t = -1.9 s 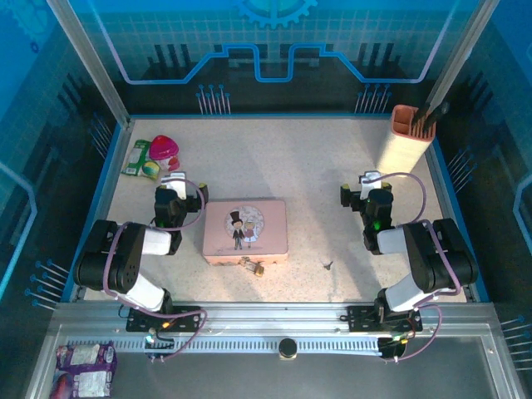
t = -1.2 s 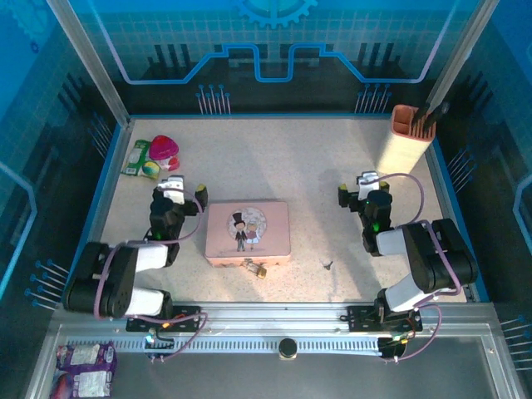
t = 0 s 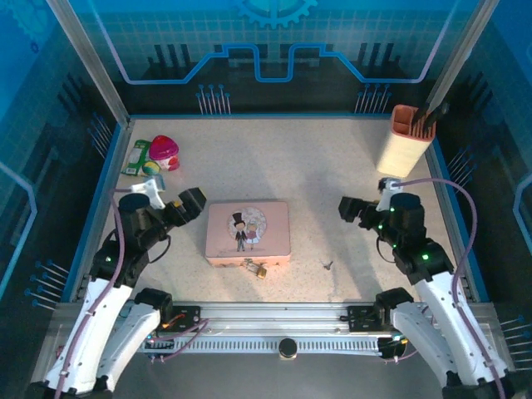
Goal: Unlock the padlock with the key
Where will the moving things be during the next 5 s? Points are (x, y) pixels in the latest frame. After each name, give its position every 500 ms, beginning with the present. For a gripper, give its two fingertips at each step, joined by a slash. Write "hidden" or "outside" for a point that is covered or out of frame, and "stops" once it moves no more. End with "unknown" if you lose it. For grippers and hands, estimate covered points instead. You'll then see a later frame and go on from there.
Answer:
small metal key: (328, 266) (328, 266) hidden hidden hidden hidden hidden (309, 229) (288, 224) (280, 228) (279, 230)
robot's left gripper: (179, 202)/(202, 192) (221, 218)/(248, 223) (223, 216)/(250, 225) (221, 217)/(247, 226) (218, 215)/(245, 224) (218, 215)/(244, 224) (217, 216)/(244, 225) (228, 215)/(253, 224) (261, 221)/(277, 235) (273, 222)/(282, 230) (276, 222)/(278, 223)
robot's right gripper: (345, 198)/(373, 202) (321, 239)/(349, 241) (323, 259)/(339, 264) (326, 262)/(336, 270) (327, 265)/(334, 271) (330, 268)/(334, 271) (327, 257)/(328, 257) (313, 233)/(313, 233) (291, 225)/(292, 224) (281, 234)/(281, 234) (282, 234)/(282, 234)

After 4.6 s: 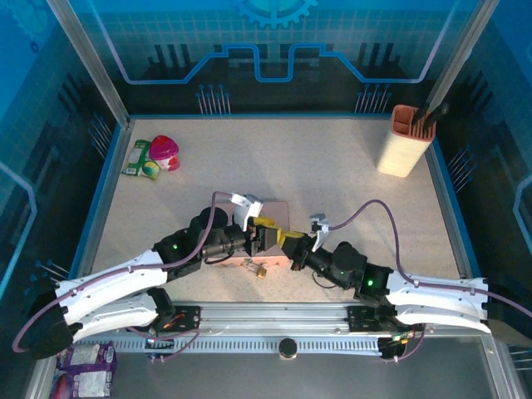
small metal key: (278, 229) (279, 230) (277, 224) (276, 216) (283, 217) (287, 218) (291, 219) (292, 219) (306, 221) (317, 225) (318, 228)
robot's left gripper: (274, 223)/(282, 229) (278, 222)/(278, 222) (277, 216)/(277, 217) (272, 209)/(272, 209) (284, 209)/(284, 209) (291, 213)/(291, 213) (292, 215)/(292, 215) (290, 215)/(290, 215) (248, 204)/(270, 210) (195, 239)/(227, 241) (201, 258)/(231, 265)
robot's right gripper: (281, 234)/(281, 234) (282, 234)/(282, 234) (283, 234)/(288, 232) (296, 232)/(306, 233) (294, 225)/(299, 225) (293, 223)/(294, 221) (294, 222)/(294, 221) (293, 222)/(293, 222) (309, 218)/(309, 218) (322, 229)/(322, 229) (323, 229)/(324, 229)

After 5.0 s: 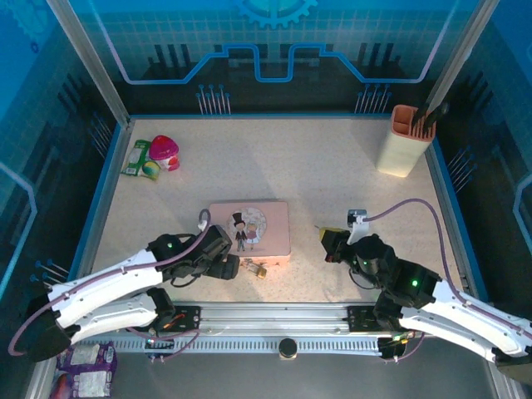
pink tin box: (248, 234) (250, 232) (263, 210) (272, 190) (275, 183) (275, 183) (275, 183) (275, 183) (275, 183) (273, 183) (267, 184)
brass padlock: (258, 270) (258, 269) (264, 250) (277, 227) (282, 219) (282, 219) (282, 219) hidden hidden hidden hidden
small metal key: (318, 228) (321, 230) (321, 232) (322, 236) (327, 241) (332, 240) (339, 237) (336, 241) (331, 243) (323, 245) (315, 249)
robot's left gripper: (201, 258)/(231, 265) (208, 253)/(237, 263) (226, 235)/(254, 240) (238, 214)/(266, 216) (239, 205)/(267, 205) (230, 228)/(257, 225) (259, 242)/(285, 242) (271, 229)/(295, 230) (275, 215)/(293, 217) (278, 217)/(286, 218) (279, 216)/(282, 216)
robot's right gripper: (323, 230)/(324, 230) (325, 232)/(325, 232) (325, 233)/(325, 233) (325, 238)/(326, 238) (332, 242)/(333, 242) (335, 242)/(335, 242) (344, 236)/(344, 236) (338, 242)/(339, 242) (334, 245)/(334, 245) (329, 247)/(329, 247) (325, 249)/(325, 250)

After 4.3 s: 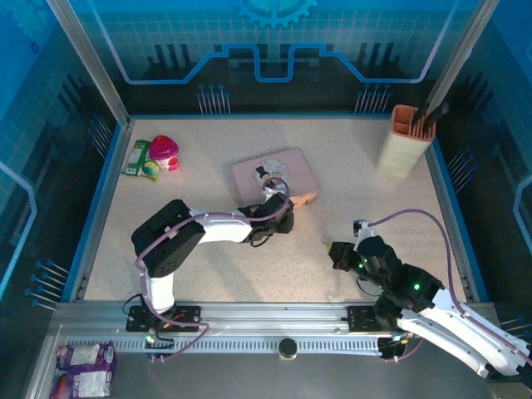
pink tin box: (275, 183) (269, 184) (263, 184) (255, 187) (255, 191) (257, 193) (260, 193) (262, 192) stops
brass padlock: hidden hidden hidden hidden (261, 230) (264, 231) (270, 229) (274, 229) stops
small metal key: (326, 244) (318, 248) (311, 252) (300, 256) (288, 254) (282, 253) (284, 247) (284, 246) stops
robot's left gripper: (276, 217)/(288, 218) (281, 215)/(285, 216) (268, 216)/(271, 216) (258, 220)/(260, 220) (261, 225)/(263, 224) (266, 227)/(267, 226) (272, 224)/(273, 223) (276, 224)/(277, 224) stops
robot's right gripper: (330, 245)/(331, 245) (327, 247)/(328, 247) (318, 251)/(318, 252) (303, 256)/(304, 256) (292, 254)/(292, 254) (286, 256)/(286, 256) (289, 248)/(289, 248) (288, 245)/(288, 246) stops

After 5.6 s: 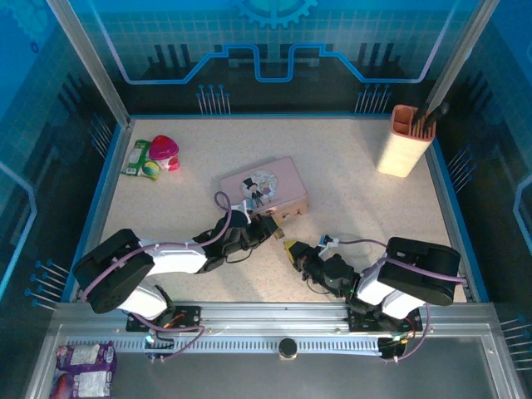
pink tin box: (264, 194) (264, 194) (264, 194) (265, 195) (265, 196) (267, 197) (267, 202) stops
robot's left gripper: (277, 223)/(278, 223) (277, 224)/(278, 223) (277, 224)/(278, 223) (278, 226)/(278, 225) (278, 228)/(279, 227) (280, 229)/(281, 228) (277, 232)/(278, 232) stops
robot's right gripper: (288, 244)/(288, 244) (287, 244)/(287, 244) (287, 244)/(287, 244) (287, 244)/(287, 244) (286, 245)/(286, 245) (285, 244)/(285, 244) (282, 245)/(284, 252) (292, 239)/(299, 243) (284, 261)/(294, 252) (282, 261)/(290, 253) (278, 256)/(286, 249)

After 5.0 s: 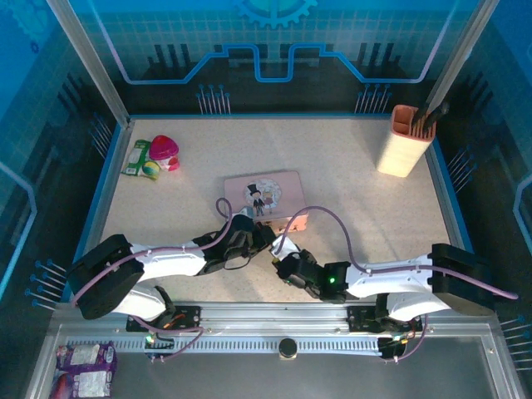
robot's left gripper: (274, 235)/(275, 234) (275, 236)/(276, 235) (275, 236)/(276, 236) (275, 241)/(277, 239) (271, 239)/(277, 234) (244, 233)/(257, 226) (215, 217)/(236, 211) (218, 220)/(239, 216) (225, 219)/(244, 216) stops
robot's right gripper: (278, 256)/(286, 249) (280, 253)/(285, 249) (281, 252)/(281, 252) (281, 258)/(282, 258) (284, 259)/(284, 258) (285, 259)/(286, 259) (281, 260)/(290, 259) (288, 246)/(300, 244) (276, 249)/(287, 244) (271, 246)/(276, 244) (269, 246)/(271, 245)

